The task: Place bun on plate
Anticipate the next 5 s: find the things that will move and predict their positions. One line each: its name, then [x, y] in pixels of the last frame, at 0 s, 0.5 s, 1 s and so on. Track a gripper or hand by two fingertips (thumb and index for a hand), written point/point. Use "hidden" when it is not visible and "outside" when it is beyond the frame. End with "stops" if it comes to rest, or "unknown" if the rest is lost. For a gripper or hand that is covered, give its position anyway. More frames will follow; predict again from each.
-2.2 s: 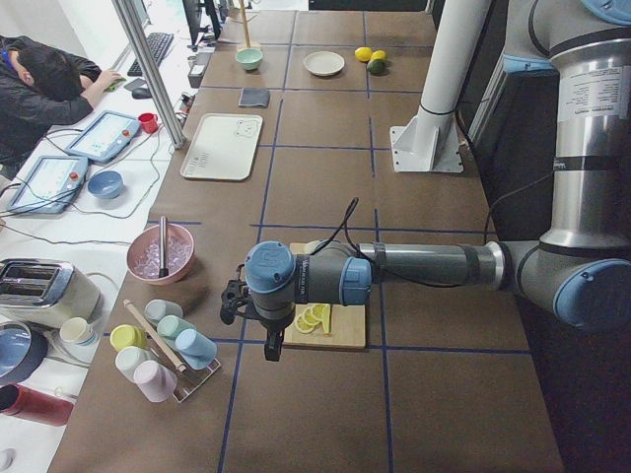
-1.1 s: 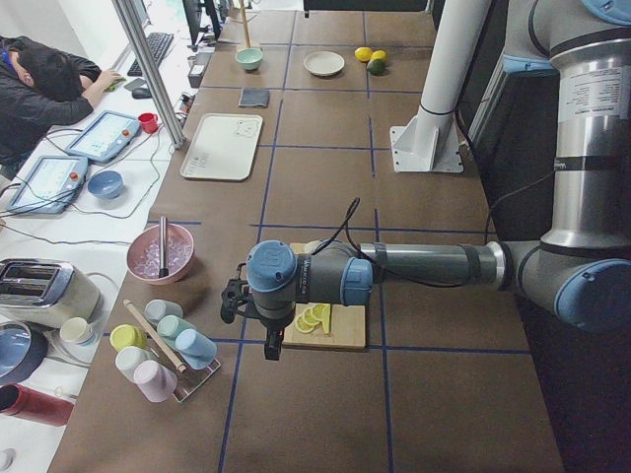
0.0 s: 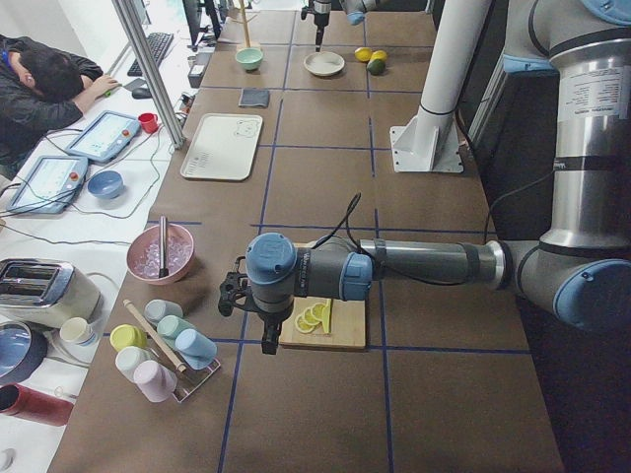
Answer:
cream round plate: [323, 63] [323, 63] [323, 63] [323, 63] [306, 61] [303, 91] [307, 119] [316, 136] [318, 140] stops
hand on the left: [84, 84]/[87, 90] [83, 84]/[85, 90] [81, 84]/[84, 90] [80, 84]/[83, 91] [80, 84]/[83, 91] [69, 88]/[66, 96] [60, 91]/[53, 99] [57, 93]/[48, 99] [64, 90]/[58, 96] [74, 85]/[73, 92] [81, 82]/[84, 90]
robot's left gripper: [273, 345]/[280, 308] [271, 342]/[278, 306] [269, 340]/[276, 304] [268, 339]/[275, 303] [268, 338]/[275, 302] [269, 337]/[276, 302] [271, 338]/[278, 302] [271, 339]/[278, 303] [270, 337]/[277, 302] [267, 304]/[274, 272] [290, 262]/[290, 235]
robot's right gripper: [321, 53]/[323, 45] [323, 56]/[325, 49] [325, 57]/[326, 53] [326, 54]/[326, 53] [311, 49]/[312, 49] [304, 78]/[304, 78] [316, 115]/[316, 115] [324, 127]/[324, 126] [322, 127]/[324, 125] [312, 117]/[317, 111] [306, 100]/[311, 92]

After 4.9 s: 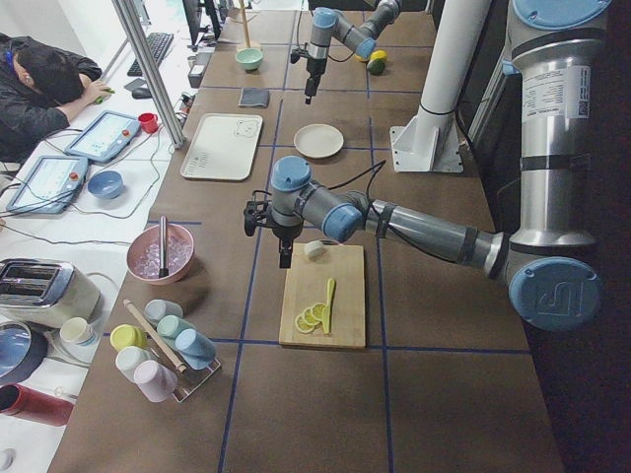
small white bun: [314, 249] [314, 249] [314, 249] [314, 249] [314, 249] [314, 249] [314, 249] [313, 241] [312, 224] [312, 177] [315, 148]
hand on the left: [81, 82]/[84, 90] [82, 82]/[85, 90] [83, 82]/[85, 90] [83, 82]/[85, 90] [83, 82]/[85, 90] [83, 82]/[85, 90] [83, 82]/[85, 90] [71, 85]/[68, 94] [61, 88]/[54, 98] stops
robot's left gripper: [284, 268]/[285, 241] [305, 257]/[302, 233] [312, 256]/[308, 234] [313, 258]/[309, 236] [318, 261]/[314, 239] [318, 261]/[315, 242] [317, 258]/[315, 246] [316, 254]/[314, 247] [314, 234]/[313, 228] [310, 177]/[309, 172] [321, 149]/[321, 144]
robot's right gripper: [308, 105]/[313, 97] [301, 83]/[305, 73] [296, 62]/[298, 53] [296, 51]/[298, 42] [296, 51]/[298, 42] [296, 51]/[298, 42] [296, 51]/[298, 42] [296, 51]/[298, 42] [296, 50]/[298, 41] [296, 42]/[298, 32] [299, 26]/[298, 16]

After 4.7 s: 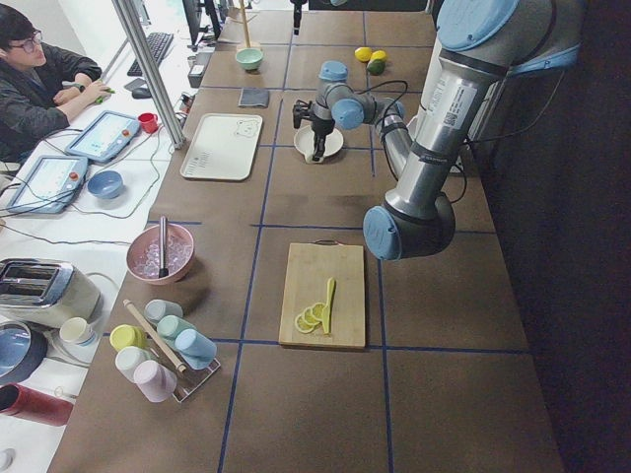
small white bun: [313, 156] [317, 143] [320, 135] [319, 138] [319, 140] [318, 141] [318, 141] [318, 141] hidden hidden hidden
robot's left gripper: [316, 161]/[316, 157] [321, 144]/[322, 140] [323, 140]/[324, 136] [320, 143]/[321, 139] [320, 145]/[321, 138] [319, 144]/[320, 130] [310, 139]/[312, 125] [290, 174]/[297, 158] [270, 225]/[281, 203] [267, 275]/[278, 247] [270, 337]/[276, 301]
robot's right gripper: [297, 34]/[298, 24] [300, 21]/[299, 11] [301, 17]/[300, 8] [301, 17]/[300, 8] [301, 17]/[300, 8] [301, 17]/[300, 8] [302, 15]/[301, 6] [307, 8]/[305, 1] [314, 8]/[313, 2] stops

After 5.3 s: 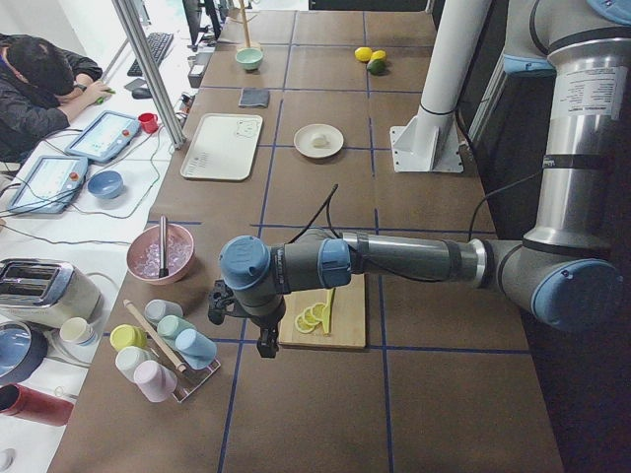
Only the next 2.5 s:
robot's left gripper: [275, 352]/[280, 314] [273, 362]/[276, 324] stops

